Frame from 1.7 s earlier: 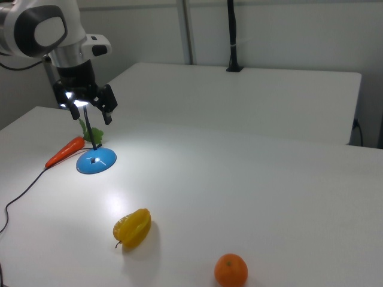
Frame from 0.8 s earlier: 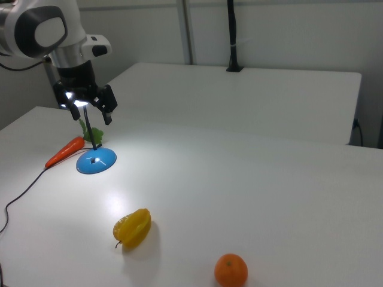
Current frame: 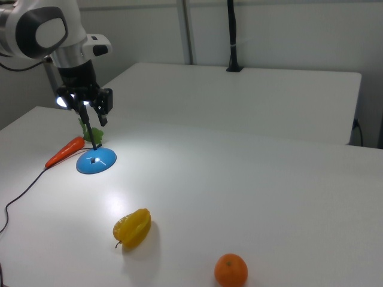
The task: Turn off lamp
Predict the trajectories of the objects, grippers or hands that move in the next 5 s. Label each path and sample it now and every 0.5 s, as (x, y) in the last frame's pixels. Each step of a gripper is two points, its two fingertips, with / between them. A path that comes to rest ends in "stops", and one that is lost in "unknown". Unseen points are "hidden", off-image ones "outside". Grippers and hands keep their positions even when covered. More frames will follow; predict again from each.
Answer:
gripper: (105, 124)/(88, 122) (99, 124)/(94, 124) (92, 125)/(92, 125) (91, 128)/(90, 128) (89, 132)/(89, 132) (93, 131)/(93, 131) (91, 133)/(90, 133) (91, 142)/(91, 142) (89, 150)/(89, 150) (91, 156)/(91, 156) (93, 158)/(92, 158)

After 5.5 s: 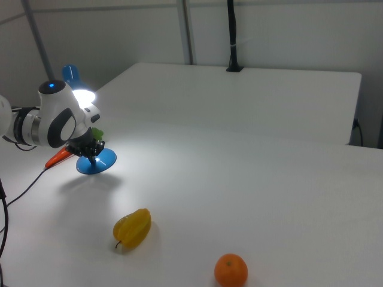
gripper: (94, 161)/(94, 161) (94, 161)/(94, 161) (94, 163)/(94, 163) (92, 167)/(92, 167) (82, 165)/(79, 165) (82, 154)/(54, 152) (77, 135)/(46, 131) (95, 124)/(68, 116) (107, 118)/(78, 114) (117, 115)/(88, 112) (117, 115)/(87, 112)

